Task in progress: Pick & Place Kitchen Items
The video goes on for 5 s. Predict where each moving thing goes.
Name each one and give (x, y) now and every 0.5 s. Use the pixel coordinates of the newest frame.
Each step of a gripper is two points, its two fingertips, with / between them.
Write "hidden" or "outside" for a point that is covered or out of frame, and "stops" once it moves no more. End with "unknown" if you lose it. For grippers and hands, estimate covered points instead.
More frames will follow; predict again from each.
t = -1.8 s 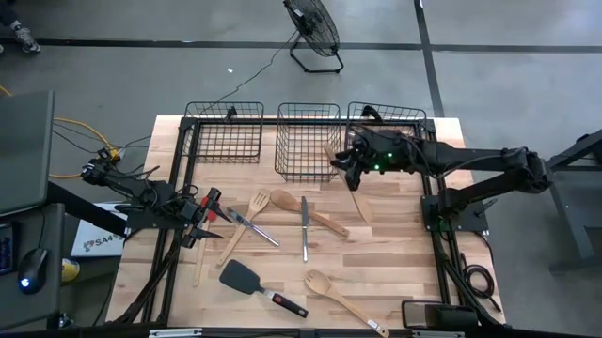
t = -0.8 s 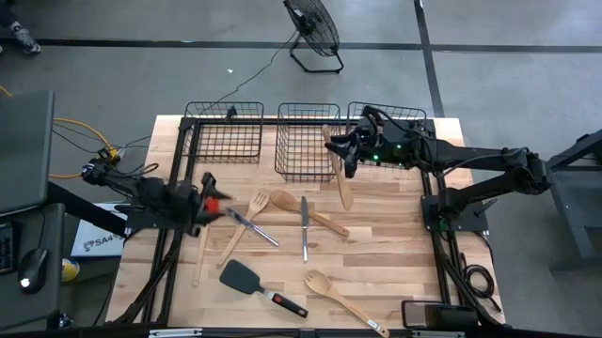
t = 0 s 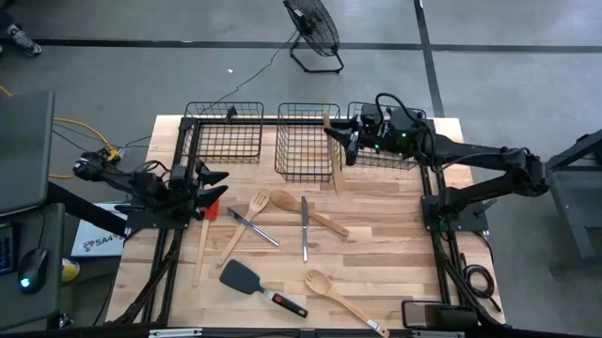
wooden spatula: (333, 155) (332, 148) (331, 141) (330, 130) (329, 116) (322, 112) (322, 115) (321, 119) (318, 126) stops
robot's left gripper: (229, 174)/(228, 186) (253, 159)/(257, 172) (296, 134)/(300, 146) (312, 111)/(316, 122) (311, 109)/(315, 119) (309, 103)/(313, 114) (312, 107)/(316, 117) (310, 106)/(317, 118) (316, 110)/(322, 123) (322, 117)/(327, 128) (323, 122)/(325, 126)
robot's right gripper: (326, 128)/(327, 125) (320, 122)/(320, 118) (329, 119)/(328, 115) (326, 110)/(326, 106) (330, 91)/(330, 87) (324, 88)/(325, 85) (323, 91)/(323, 88) (322, 98)/(322, 94) (318, 105)/(317, 101) stops

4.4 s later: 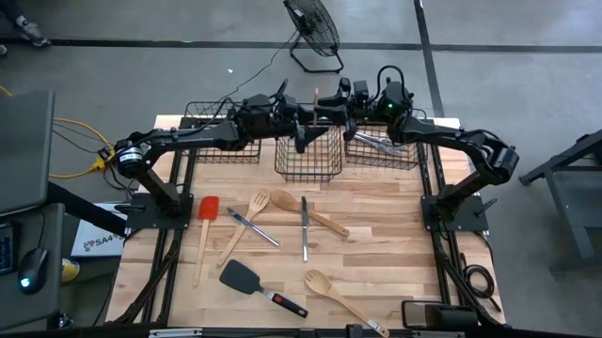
wooden spatula: (315, 129) (316, 128) (314, 127) (304, 120) (303, 127) (304, 138) (304, 139) (302, 140) (305, 145) stops
robot's left gripper: (323, 115)/(328, 128) (323, 122)/(325, 126) (320, 119)/(322, 122) (305, 108)/(308, 111) (307, 118)/(311, 120) (308, 126)/(312, 128) (310, 127)/(313, 130) (307, 132)/(310, 135) (304, 130)/(313, 137) (303, 123)/(310, 129) (295, 134)/(295, 134)
robot's right gripper: (315, 106)/(315, 103) (316, 105)/(315, 102) (322, 107)/(319, 97) (339, 96)/(334, 88) (339, 96)/(334, 89) (338, 96)/(334, 90) (338, 96)/(334, 90) (337, 98)/(334, 92) (337, 97)/(334, 91) (338, 101)/(334, 95) (340, 108)/(334, 102)

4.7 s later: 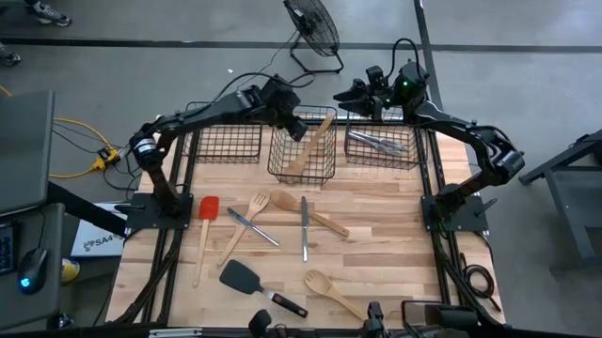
robot's left gripper: (299, 121)/(304, 126) (295, 146)/(295, 146) (297, 159)/(298, 159) (299, 172)/(300, 173) (297, 196)/(298, 196) (301, 219)/(306, 221) (299, 225)/(311, 227) stops
robot's right gripper: (339, 104)/(334, 98) (343, 107)/(336, 101) (366, 123)/(358, 114) (374, 138)/(374, 128) (377, 152)/(379, 142) (379, 162)/(381, 150) (380, 166)/(381, 153) stops

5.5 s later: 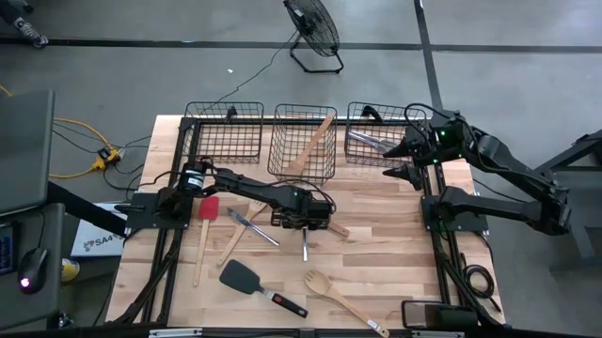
silver table knife: (305, 229) (305, 229) (305, 229) (304, 229) (304, 230) (311, 226) (325, 212) (348, 169) (363, 128) (366, 116) (367, 116)
robot's left gripper: (297, 227)/(308, 228) (297, 233)/(309, 234) (297, 229)/(309, 231) (300, 231)/(305, 231) (301, 233)/(303, 233) (309, 232)/(311, 232) (327, 208)/(329, 208) (347, 167)/(349, 168) (360, 132)/(361, 133) (366, 124)/(367, 125) (366, 124)/(366, 125)
robot's right gripper: (382, 172)/(382, 158) (383, 173)/(383, 158) (384, 174)/(383, 160) (384, 174)/(383, 160) (384, 175)/(383, 160) (384, 175)/(384, 160) (384, 175)/(384, 161) (384, 174)/(383, 160) (370, 156)/(373, 144) (350, 146)/(354, 134) (352, 138)/(354, 133)

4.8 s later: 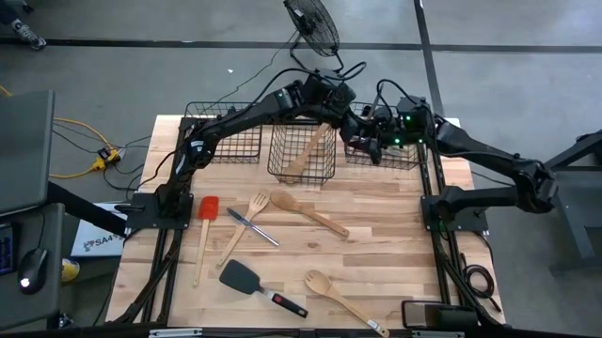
silver table knife: (367, 116) (367, 116) (367, 116) (367, 116) (368, 118) (372, 116) (375, 113) (382, 115) (382, 120) (382, 127) (382, 130)
robot's left gripper: (366, 124)/(366, 125) (366, 124)/(366, 125) (366, 124)/(366, 125) (366, 124)/(366, 125) (365, 123)/(368, 126) (364, 122)/(367, 125) (356, 119)/(359, 122) (343, 112)/(345, 116) (328, 116)/(331, 120) (322, 119)/(324, 124) (322, 119)/(324, 123)
robot's right gripper: (348, 143)/(351, 134) (355, 137)/(356, 136) (355, 136)/(355, 136) (355, 136)/(355, 136) (355, 135)/(355, 135) (357, 132)/(357, 132) (362, 128)/(362, 128) (376, 126)/(376, 126) (389, 135)/(389, 135) (399, 133)/(399, 133) (401, 129)/(401, 129)

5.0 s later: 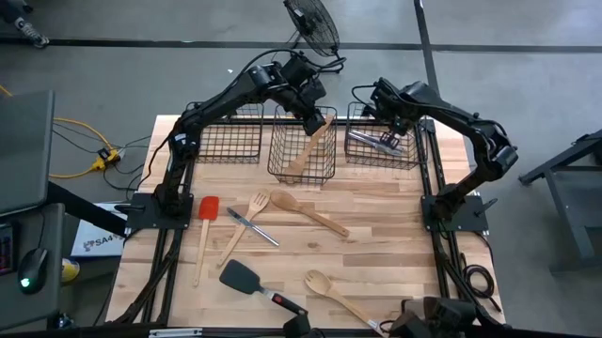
robot's left gripper: (322, 119)/(324, 123) (322, 119)/(324, 123) (322, 119)/(325, 123) (322, 119)/(324, 123) (321, 120)/(323, 124) (312, 117)/(314, 122) (304, 119)/(306, 123) (298, 122)/(299, 127) stops
robot's right gripper: (401, 129)/(401, 129) (399, 126)/(399, 126) (400, 126)/(400, 126) (405, 127)/(405, 127) (402, 117)/(402, 117) (371, 122)/(371, 122) (375, 137)/(375, 137) (380, 147)/(380, 147) (387, 148)/(389, 146) (384, 143)/(387, 140) (375, 131)/(378, 129)

